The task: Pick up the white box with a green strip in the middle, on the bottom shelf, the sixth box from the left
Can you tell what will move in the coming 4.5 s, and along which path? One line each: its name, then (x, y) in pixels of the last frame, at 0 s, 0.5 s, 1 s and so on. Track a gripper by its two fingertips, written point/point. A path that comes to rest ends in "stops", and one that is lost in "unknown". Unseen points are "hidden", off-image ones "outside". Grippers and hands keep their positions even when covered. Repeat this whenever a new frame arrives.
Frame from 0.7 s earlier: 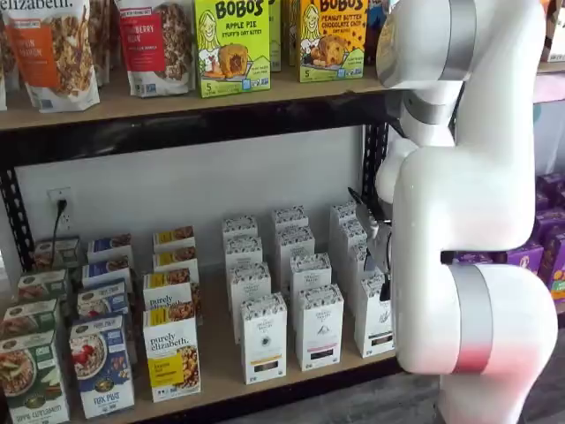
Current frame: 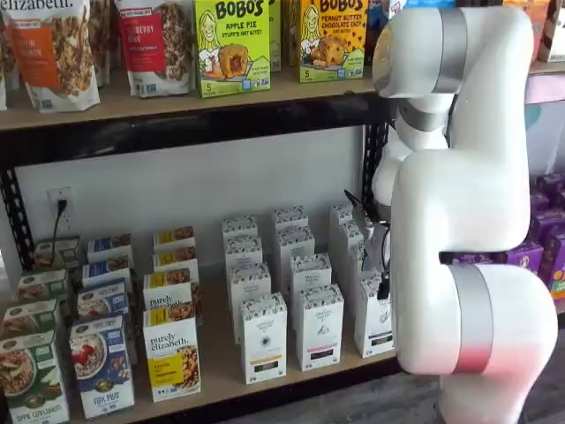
white box with green strip: (378, 315) (378, 315) (378, 315) (378, 315) (378, 315) (378, 315) (378, 315) (378, 316) (379, 320) (381, 331)
black robot gripper: (382, 299)/(371, 275) (381, 300)/(370, 276) (380, 301)/(370, 278) (380, 304)/(370, 281) (381, 310)/(371, 287) (381, 313)/(372, 290) (382, 312)/(373, 293) (380, 312)/(373, 295) (379, 316)/(373, 300) (381, 324)/(375, 308)

